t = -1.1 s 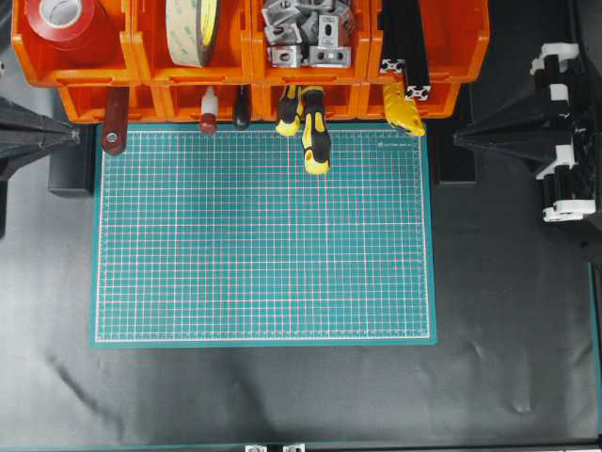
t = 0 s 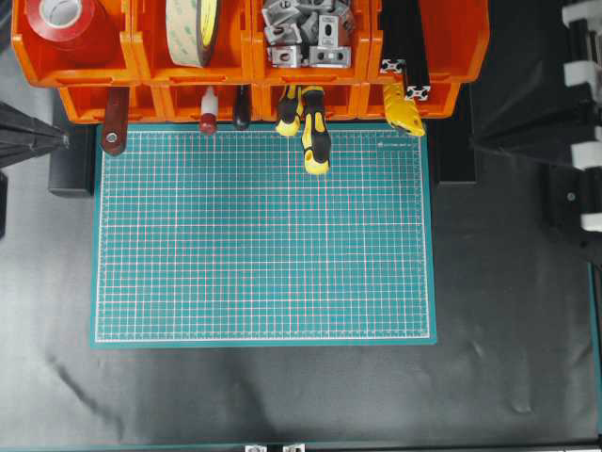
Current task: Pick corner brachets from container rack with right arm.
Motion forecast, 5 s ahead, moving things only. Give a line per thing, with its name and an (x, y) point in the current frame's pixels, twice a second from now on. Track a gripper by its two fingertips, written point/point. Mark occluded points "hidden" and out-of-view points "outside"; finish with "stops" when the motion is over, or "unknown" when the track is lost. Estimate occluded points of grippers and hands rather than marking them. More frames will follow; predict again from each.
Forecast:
robot's left gripper: (55, 122)/(54, 131) (56, 123)/(55, 132) (53, 122)/(52, 131) (47, 124)/(46, 132) (47, 128)/(46, 137) stops
robot's right gripper: (479, 152)/(477, 137) (423, 83)/(425, 66) (372, 19)/(376, 3) (318, 50)/outside (290, 32)/outside (292, 34)/outside (292, 44)/outside (297, 31)/outside (295, 23)/outside (296, 17)/outside (302, 19)/outside

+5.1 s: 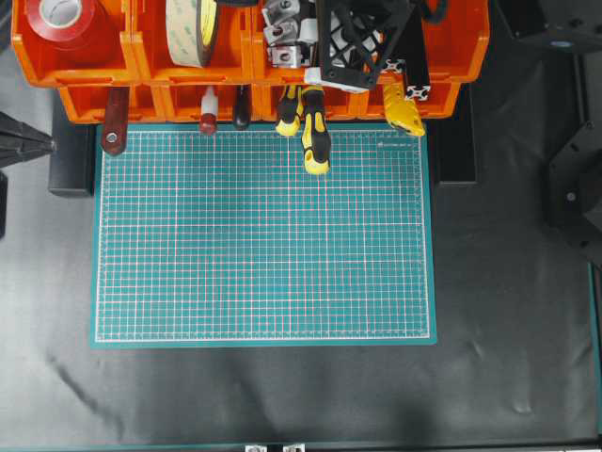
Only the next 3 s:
robot's left gripper: (43, 127)/(41, 136) (33, 124)/(32, 133) (28, 122)/(27, 131) (25, 121)/(24, 130) stops
robot's right gripper: (301, 18)/outside (300, 39)/outside (378, 117)/(381, 73) (414, 170)/(420, 132) (361, 267)/(362, 234) (298, 284)/(298, 256) (270, 279)/(271, 252)

